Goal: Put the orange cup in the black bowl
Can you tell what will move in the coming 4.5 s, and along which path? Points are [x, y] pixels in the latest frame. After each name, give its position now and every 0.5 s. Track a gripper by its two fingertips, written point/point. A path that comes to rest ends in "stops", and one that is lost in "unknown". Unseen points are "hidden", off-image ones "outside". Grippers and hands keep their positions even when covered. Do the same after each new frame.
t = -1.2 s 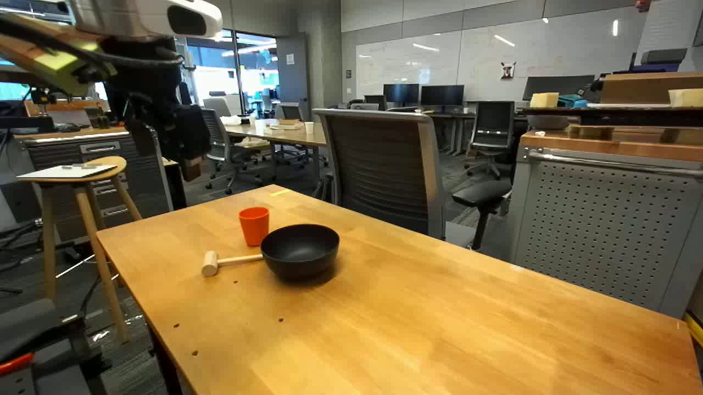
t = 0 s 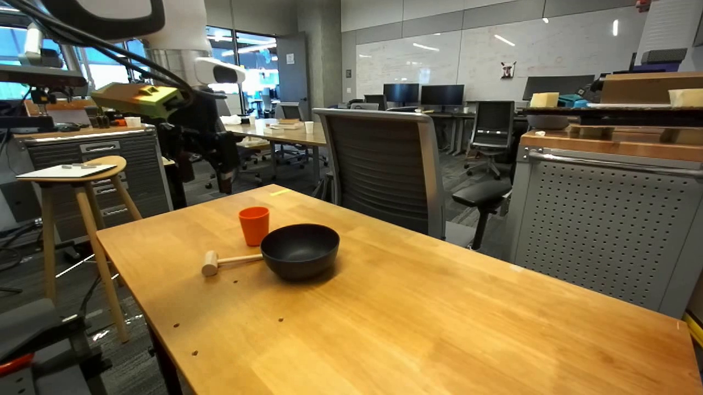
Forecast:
orange cup: [255, 226] [255, 226] [255, 226] [256, 226] [259, 222] [272, 199] [295, 213] [294, 236] [297, 243] [302, 247]
gripper: [225, 191]/[190, 182] [263, 209]/[230, 205] [287, 213]/[257, 211] [285, 230]/[267, 228] [271, 230]/[269, 229] [287, 198]/[285, 197] [309, 221]/[308, 220] [304, 244]/[303, 244] [308, 252]/[307, 251] [316, 242]/[301, 234]

